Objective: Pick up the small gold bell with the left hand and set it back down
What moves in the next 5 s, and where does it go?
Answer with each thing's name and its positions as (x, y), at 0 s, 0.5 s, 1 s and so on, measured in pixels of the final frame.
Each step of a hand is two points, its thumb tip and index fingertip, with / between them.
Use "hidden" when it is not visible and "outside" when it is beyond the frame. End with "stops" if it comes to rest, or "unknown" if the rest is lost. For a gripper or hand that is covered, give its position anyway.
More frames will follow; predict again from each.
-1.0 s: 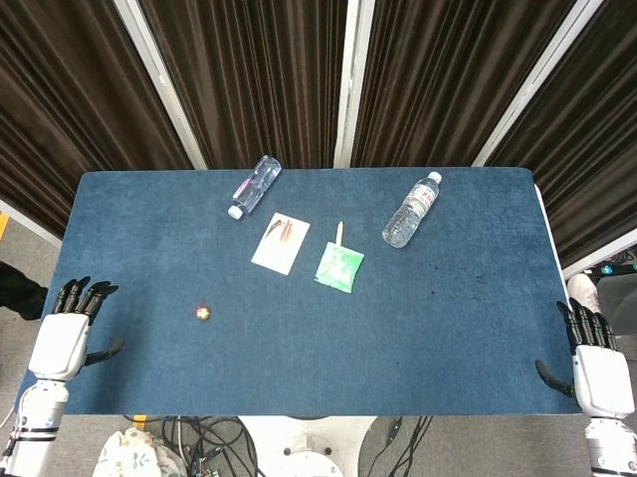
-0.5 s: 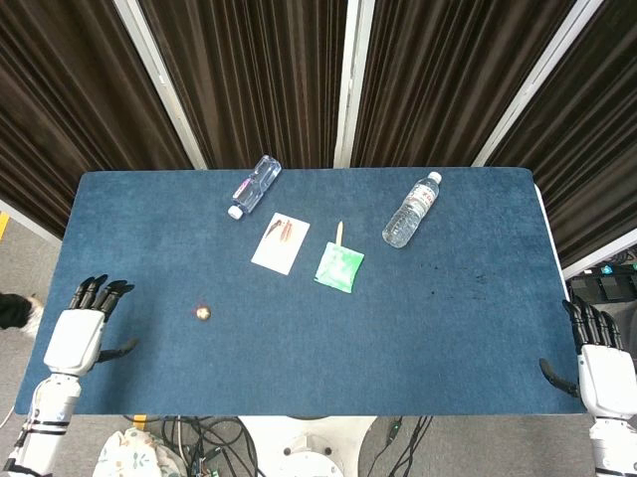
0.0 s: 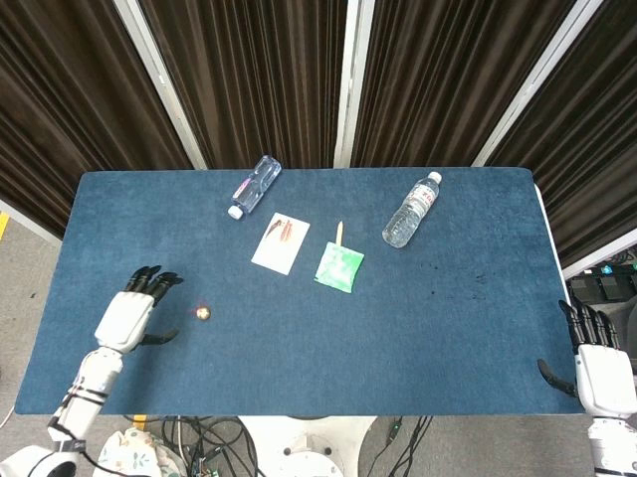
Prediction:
small gold bell: (203, 313) (203, 313) (203, 313) (203, 313) (203, 313) (203, 313) (203, 313) (204, 313) (204, 312) (196, 302) (172, 286)
left robot hand: (178, 330)/(183, 280) (195, 329)/(201, 285) (197, 326)/(203, 297) (199, 320)/(202, 303) (198, 317)/(200, 305) (200, 315)/(201, 306) (201, 314)/(202, 306) (201, 313)/(202, 307) (200, 312)/(200, 306) (189, 303)/(189, 297) (165, 289)/(163, 283)

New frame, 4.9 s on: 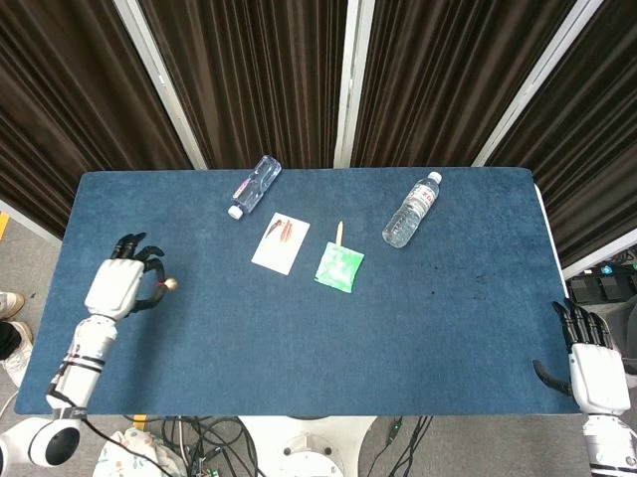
small gold bell: (170, 284) (177, 292) (176, 291) (182, 292) (180, 291) (181, 286) (199, 308) (205, 313) stops
left robot hand: (163, 287)/(161, 281) (171, 294)/(169, 289) (170, 293)/(168, 287) (176, 295)/(174, 289) (174, 294)/(172, 288) (174, 290)/(172, 285) (193, 310)/(193, 304) (200, 315)/(199, 309) (201, 314)/(200, 308) (200, 315)/(204, 304) (160, 312)/(157, 261)

